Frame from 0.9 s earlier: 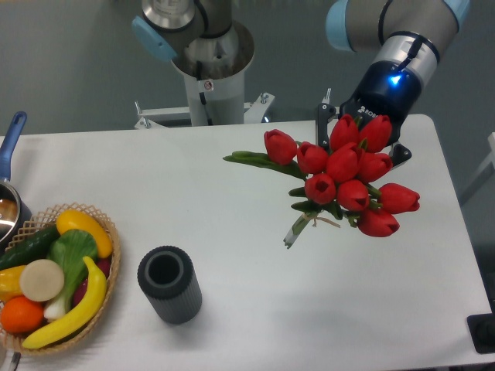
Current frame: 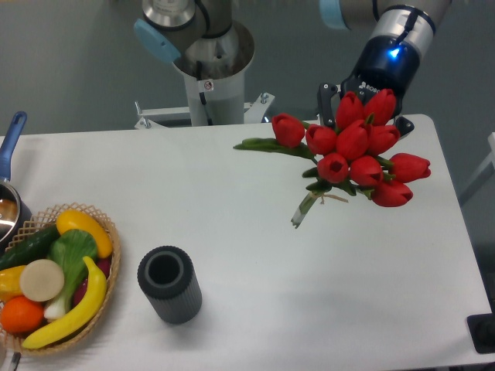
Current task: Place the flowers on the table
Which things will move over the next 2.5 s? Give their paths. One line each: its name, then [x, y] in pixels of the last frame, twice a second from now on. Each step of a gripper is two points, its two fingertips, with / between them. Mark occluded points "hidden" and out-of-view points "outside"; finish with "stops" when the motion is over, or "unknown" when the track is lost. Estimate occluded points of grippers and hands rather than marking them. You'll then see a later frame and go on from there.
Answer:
red tulip bouquet: [346, 153] [346, 177] [343, 202] [325, 230] [314, 248] [305, 257]
gripper: [343, 170]/[327, 162] [356, 175]/[341, 171] [349, 199]/[338, 197] [335, 212]/[328, 211] [330, 219]/[324, 217] [329, 235]/[312, 228]

